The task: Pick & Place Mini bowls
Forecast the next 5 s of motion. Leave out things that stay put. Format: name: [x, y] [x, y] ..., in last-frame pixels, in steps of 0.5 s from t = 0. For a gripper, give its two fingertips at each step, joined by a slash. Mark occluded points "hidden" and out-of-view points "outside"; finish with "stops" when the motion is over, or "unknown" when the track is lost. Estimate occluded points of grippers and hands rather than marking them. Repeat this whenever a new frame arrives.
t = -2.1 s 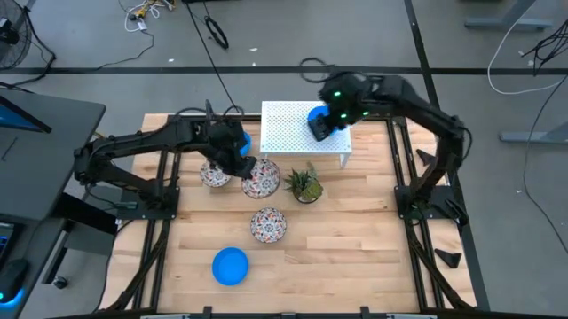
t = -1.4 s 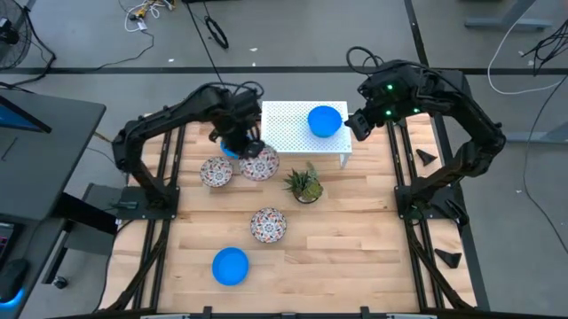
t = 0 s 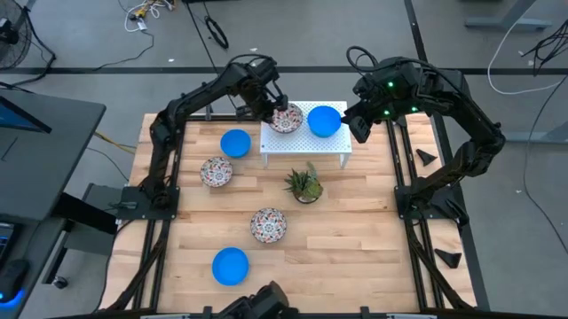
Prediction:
robot's left gripper: [272, 124]/[272, 124] [272, 127]/[274, 127] [271, 126]/[279, 124] [273, 115]/[282, 113] [260, 113]/[268, 114] [237, 122]/[244, 126] [240, 131]/[243, 137] [246, 155]/[245, 165] [245, 179]/[244, 190] [238, 202]/[238, 214] [235, 216]/[236, 230]
robot's right gripper: [341, 120]/[345, 114] [341, 120]/[345, 114] [341, 120]/[345, 114] [339, 117]/[343, 111] [336, 114]/[340, 107] [331, 108]/[335, 101] stops

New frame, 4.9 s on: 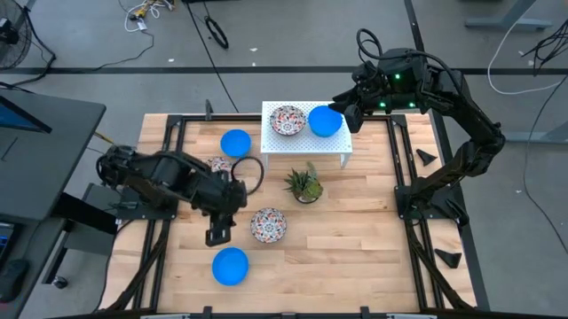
blue mini bowl: [230, 266] [230, 266] [230, 266] [230, 266] [230, 266] [229, 268] [228, 270] [230, 269] [237, 249] [243, 210] [252, 176]
robot's left gripper: [235, 212]/[235, 225] [228, 225]/[228, 237] [220, 230]/[221, 242] [225, 240]/[226, 252] [227, 244]/[228, 254] [224, 248]/[225, 255] [226, 252]/[226, 253] [227, 251]/[227, 251] [234, 235]/[234, 235] [236, 194]/[236, 194] [240, 170]/[240, 170]
robot's right gripper: [330, 106]/[334, 100] [330, 106]/[334, 100] [331, 108]/[335, 101] [331, 108]/[336, 102] [331, 108]/[336, 102] [331, 108]/[336, 102] [331, 108]/[336, 102] [332, 109]/[336, 102] [340, 119]/[343, 111] [339, 125]/[341, 117] [333, 134]/[332, 124]

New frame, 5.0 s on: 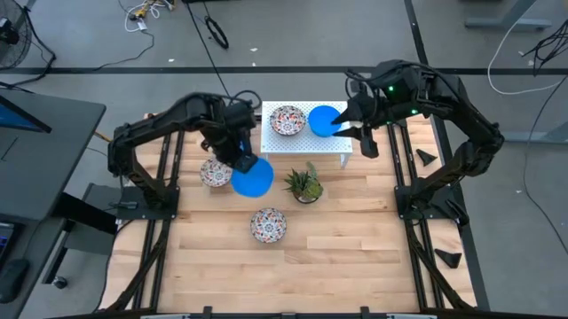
blue mini bowl: [252, 176] [252, 173] [257, 175] [277, 167] [280, 182] [278, 195] [276, 203] [272, 209] [272, 211] [274, 210] [277, 205]
robot's left gripper: [240, 170]/[240, 170] [240, 166]/[240, 166] [245, 169]/[245, 169] [265, 162]/[265, 162] [269, 174]/[269, 174] [268, 189]/[268, 189] [268, 190]/[268, 190] [267, 197]/[267, 197] [267, 199]/[267, 199] [267, 198]/[267, 198] [267, 193]/[267, 193]
robot's right gripper: [333, 134]/[332, 124] [315, 159]/[310, 146] [310, 175]/[302, 158] [311, 179]/[302, 162] [309, 191]/[297, 177] [310, 207]/[296, 196] [306, 201]/[294, 188] [303, 209]/[289, 197] [304, 211]/[290, 201] [303, 207]/[294, 200] [304, 206]/[296, 199]

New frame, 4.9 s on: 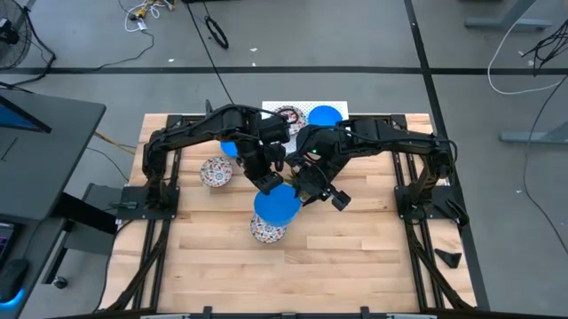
blue mini bowl: [277, 205] [275, 205] [280, 198] [289, 193] [299, 188] [308, 172] [316, 139] [323, 113] [325, 112] [325, 117] [326, 121]
robot's left gripper: [267, 193]/[267, 193] [268, 193]/[268, 193] [273, 189]/[274, 191] [278, 180]/[278, 187] [272, 156]/[270, 164] [256, 134]/[257, 140] [250, 130]/[251, 136] stops
robot's right gripper: [304, 206]/[297, 199] [300, 204]/[298, 202] [302, 200]/[302, 200] [304, 199]/[304, 199] [319, 206]/[319, 206] [322, 179]/[322, 179] [323, 151]/[323, 151] [331, 127]/[331, 127] [328, 124]/[328, 124] [327, 126]/[327, 126] [331, 135]/[331, 135]

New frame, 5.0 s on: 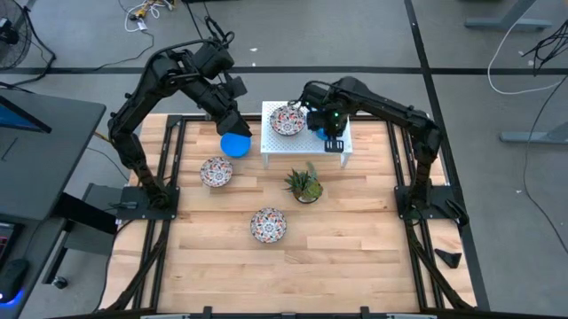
robot's left gripper: [249, 129]/[251, 135] [249, 129]/[251, 135] [249, 129]/[251, 135] [249, 127]/[251, 133] [243, 114]/[249, 121] [223, 110]/[235, 117] [220, 118]/[233, 123] [216, 131]/[227, 135] [216, 144]/[227, 148] [220, 146]/[224, 147] [222, 141]/[222, 141]
robot's right gripper: [331, 135]/[331, 135] [328, 138]/[328, 138] [331, 136]/[331, 129] [330, 126]/[332, 114] [335, 137]/[339, 127] [339, 136]/[343, 125] [339, 136]/[342, 125] [339, 136]/[342, 125] [337, 134]/[340, 123] stops

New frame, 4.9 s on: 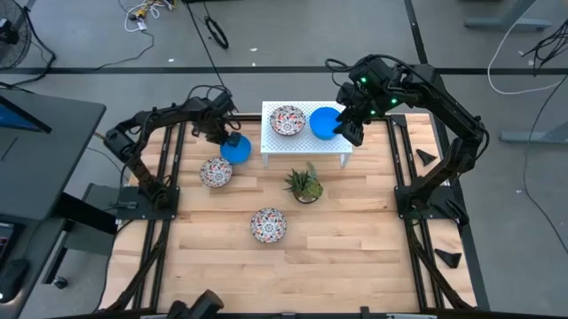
blue mini bowl: [235, 149] [230, 126] [232, 111] [243, 102] [265, 100] [292, 104] [292, 110] [292, 113] [304, 125] [316, 137] [323, 144]
robot's left gripper: [223, 145]/[223, 145] [217, 124]/[217, 124] [217, 111]/[217, 111] [224, 95]/[224, 95] [252, 88]/[252, 88] [276, 93]/[276, 93] [278, 98]/[278, 98] [277, 102]/[278, 102] [281, 103]/[286, 108] [291, 100]/[301, 118] [296, 111]/[303, 129]
robot's right gripper: [334, 132]/[338, 121] [330, 128]/[334, 118] [312, 117]/[317, 107] [313, 107]/[320, 97] [312, 99]/[322, 88] [311, 99]/[321, 88] [302, 109]/[311, 99] [305, 105]/[307, 104] [306, 109]/[306, 109] [323, 119]/[323, 119] [339, 129]/[339, 129]

